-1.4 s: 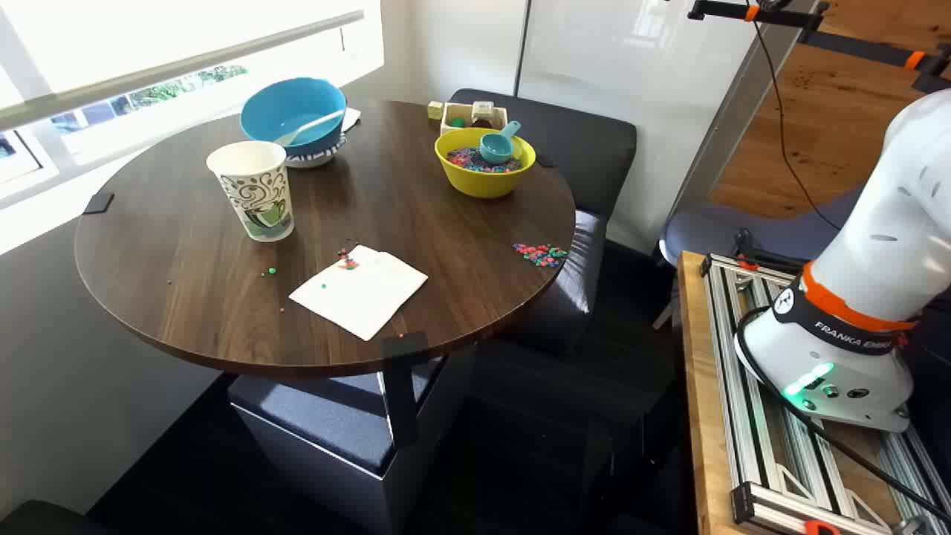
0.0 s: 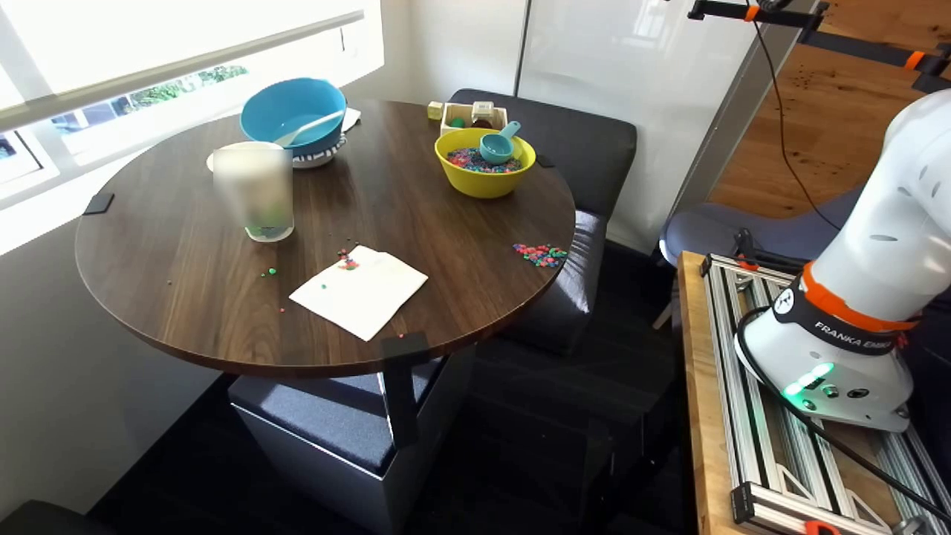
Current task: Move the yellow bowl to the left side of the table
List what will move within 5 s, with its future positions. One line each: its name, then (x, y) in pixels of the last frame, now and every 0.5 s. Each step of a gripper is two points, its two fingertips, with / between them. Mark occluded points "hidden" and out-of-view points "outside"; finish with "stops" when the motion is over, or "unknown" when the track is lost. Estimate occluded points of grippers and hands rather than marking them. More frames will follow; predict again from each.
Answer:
gripper: outside outside (616, 12)/(607, 22) (610, 33)/(600, 48) (617, 58)/(587, 71) (611, 143)/(568, 159) (600, 146)/(552, 153) (572, 143)/(521, 137) (570, 144)/(519, 137) (571, 142)/(522, 132) (569, 159)/(521, 147)

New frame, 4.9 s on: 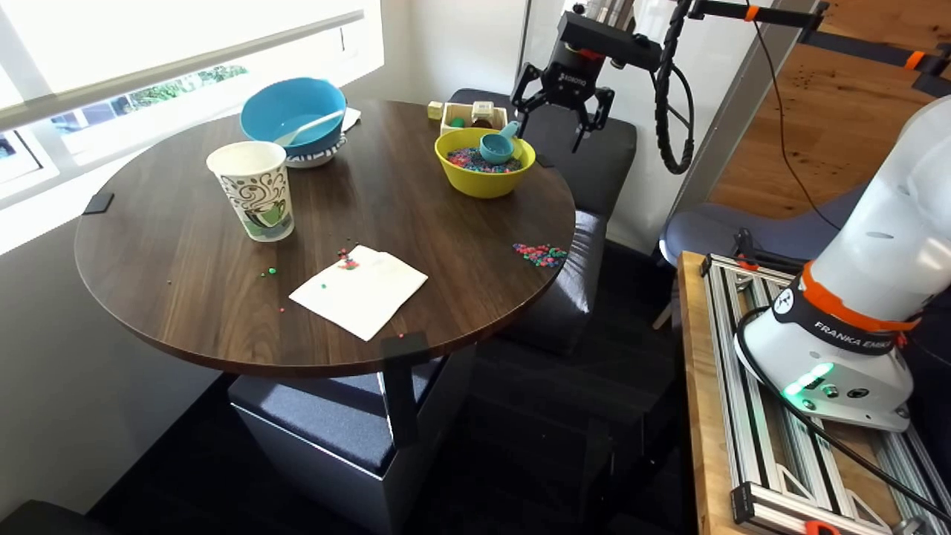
yellow bowl of colorful beads: (484, 162) (484, 162) (482, 162) (471, 163) (457, 165) (443, 175) (425, 194) (391, 205) (374, 207) stops
teal measuring scoop: (498, 146) (498, 146) (495, 145) (484, 143) (467, 145) (447, 156) (428, 174) (395, 183) (377, 185) stops
gripper: (570, 151)/(521, 139) (550, 176)/(518, 168) (527, 183)/(517, 180) (519, 176)/(513, 174) (506, 162)/(500, 159) (498, 172)/(492, 169) (488, 187)/(482, 184) (449, 203)/(442, 200) (454, 189)/(435, 182) (512, 134)/(469, 113) (544, 103)/(500, 96)

